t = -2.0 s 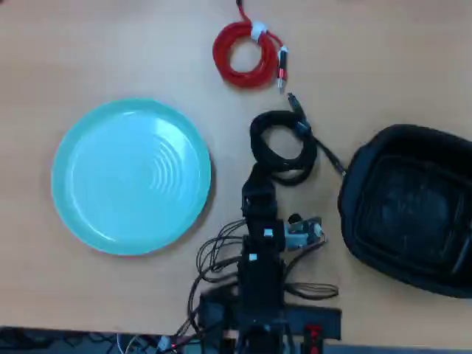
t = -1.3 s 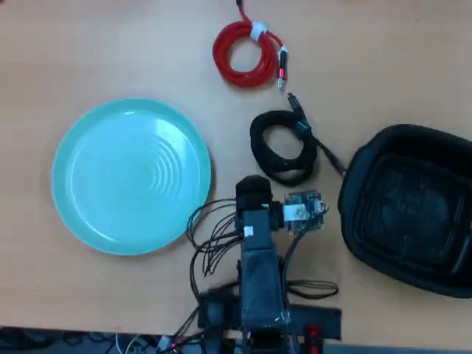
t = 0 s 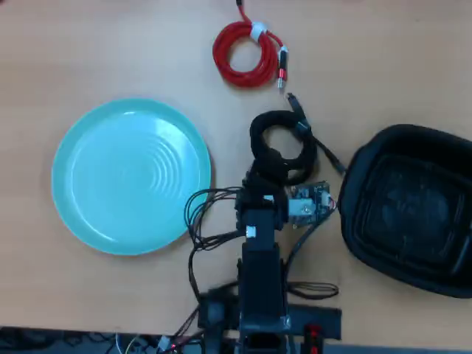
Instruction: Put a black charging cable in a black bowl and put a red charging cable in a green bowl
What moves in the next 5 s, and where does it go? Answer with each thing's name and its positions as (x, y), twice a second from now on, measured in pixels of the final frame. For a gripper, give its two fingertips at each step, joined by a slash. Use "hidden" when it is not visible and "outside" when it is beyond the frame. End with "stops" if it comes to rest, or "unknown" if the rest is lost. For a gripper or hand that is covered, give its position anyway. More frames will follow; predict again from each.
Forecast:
coiled black cable: (286, 145) (286, 145) (286, 145) (286, 145) (286, 145) (286, 145) (286, 148) (285, 148) (285, 150) (275, 158) (266, 166)
black robot gripper: (274, 150)/(262, 184) (274, 142)/(264, 179) (274, 135)/(265, 175) (274, 128)/(267, 170) (274, 133)/(267, 172) (275, 134)/(268, 172) (274, 153)/(269, 173) (272, 163)/(269, 174) (271, 167)/(268, 178) (266, 176)/(265, 187) (261, 185)/(261, 195)

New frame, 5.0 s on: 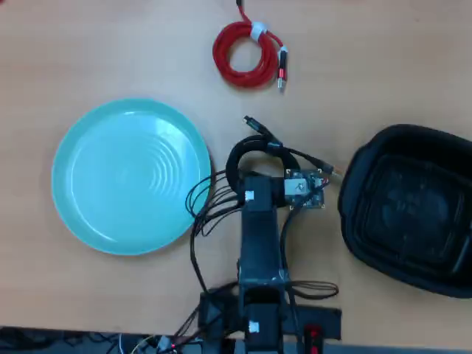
coiled black cable: (266, 166) (264, 174) (262, 183) (257, 184) (249, 174) (245, 169) (238, 170) (241, 173) (257, 173) (253, 163) (252, 163)
turquoise green plate: (131, 177) (131, 177) (131, 177) (131, 177) (131, 177) (130, 177) (124, 179) stops
black robot gripper: (261, 185)/(261, 195) (260, 194)/(260, 204) (259, 202)/(259, 212) (255, 202)/(256, 212) (247, 189)/(249, 200) (243, 183)/(246, 194) (236, 183)/(240, 193) (239, 184)/(243, 193) (254, 183)/(256, 193) (251, 176)/(253, 186) (251, 176)/(253, 186)

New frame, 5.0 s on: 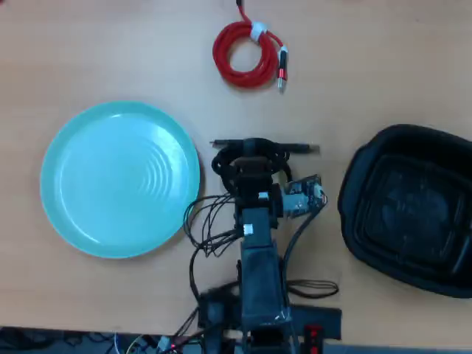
coiled black cable: (252, 163) (251, 163) (251, 162) (251, 158) (253, 140) (257, 152) (262, 179) (281, 163) (318, 156) (365, 183) (405, 209)
black robot gripper: (251, 176)/(253, 186) (251, 175)/(252, 186) (250, 175)/(251, 185) (249, 172)/(251, 182) (249, 156)/(250, 166) (252, 161)/(253, 172) (260, 178)/(259, 188) (278, 168)/(276, 178) (313, 166)/(309, 176) (355, 192)/(347, 199) (390, 214)/(380, 219)

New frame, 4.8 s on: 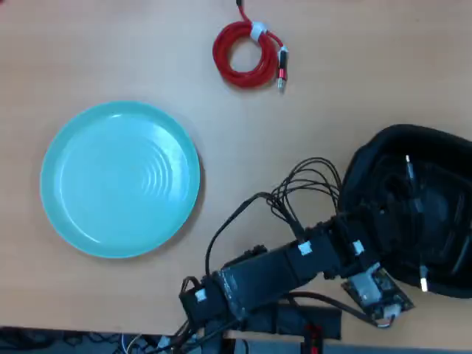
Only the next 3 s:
coiled black cable: (393, 217) (423, 198) (421, 198) (420, 199) (419, 201) stops
black robot gripper: (380, 221)/(371, 225) (404, 204)/(395, 210) (407, 202)/(397, 208) (411, 200)/(400, 207) (421, 195)/(401, 207) (432, 190)/(402, 208) (438, 187)/(403, 208)

